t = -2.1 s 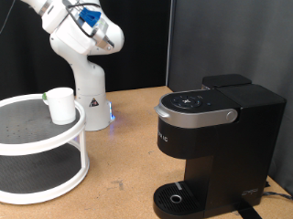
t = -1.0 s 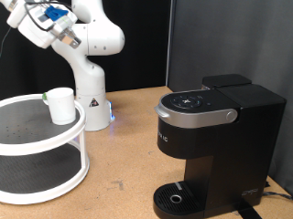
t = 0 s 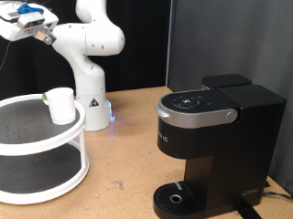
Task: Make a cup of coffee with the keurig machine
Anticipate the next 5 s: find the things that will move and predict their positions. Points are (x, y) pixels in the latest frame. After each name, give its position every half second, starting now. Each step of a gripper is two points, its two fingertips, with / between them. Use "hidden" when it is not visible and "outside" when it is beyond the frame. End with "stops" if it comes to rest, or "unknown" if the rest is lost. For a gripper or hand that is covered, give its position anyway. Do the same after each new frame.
white mug: (61, 106) (61, 106) (61, 106) (61, 106) (61, 106) (61, 106) (61, 106) (60, 106) (60, 103) (59, 101) (62, 87)
robot gripper: (50, 42)/(54, 39) (43, 54)/(47, 51) (40, 68)/(47, 64) (35, 81)/(45, 77) (24, 93)/(47, 84) (29, 101)/(53, 92) (31, 102)/(54, 93) (35, 100)/(50, 92) (39, 97)/(48, 91) (42, 94)/(46, 89) (45, 80)/(48, 76)

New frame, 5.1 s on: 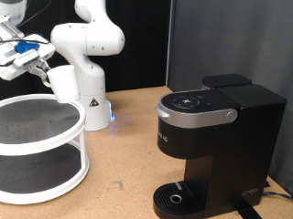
white mug: (63, 84) (73, 94) (84, 104) (104, 115) (108, 129) (115, 149) (124, 163) (138, 172) (152, 179) (161, 183) (169, 186)
robot gripper: (45, 77)/(49, 73) (56, 86)/(60, 81) (66, 94)/(70, 89) (85, 104)/(89, 99) (90, 118)/(94, 112) (98, 137)/(103, 131) (107, 152)/(111, 146) (121, 161)/(125, 155) (135, 168)/(139, 163) (144, 171)/(147, 166) (152, 174)/(156, 169)

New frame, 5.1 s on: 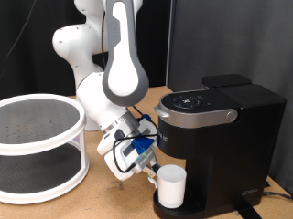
robot gripper: (154, 175)/(157, 169) (144, 178)/(154, 164) (133, 175)/(146, 154) (141, 163)/(152, 140) (145, 143)/(155, 121) (146, 120)/(155, 102) (146, 97)/(154, 83) (146, 74)/(154, 65) (146, 60)/(155, 52) (158, 55)/(163, 50) (172, 53)/(171, 49)

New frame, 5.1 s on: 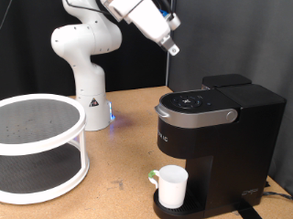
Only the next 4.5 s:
robot gripper: (175, 52)/(173, 49) (191, 33)/(172, 39) (200, 42)/(174, 38) (201, 56)/(174, 54) (204, 71)/(180, 69) (198, 83)/(184, 81) (189, 93)/(183, 92) (187, 100)/(183, 98) (186, 101)/(183, 99) (186, 104)/(183, 101)

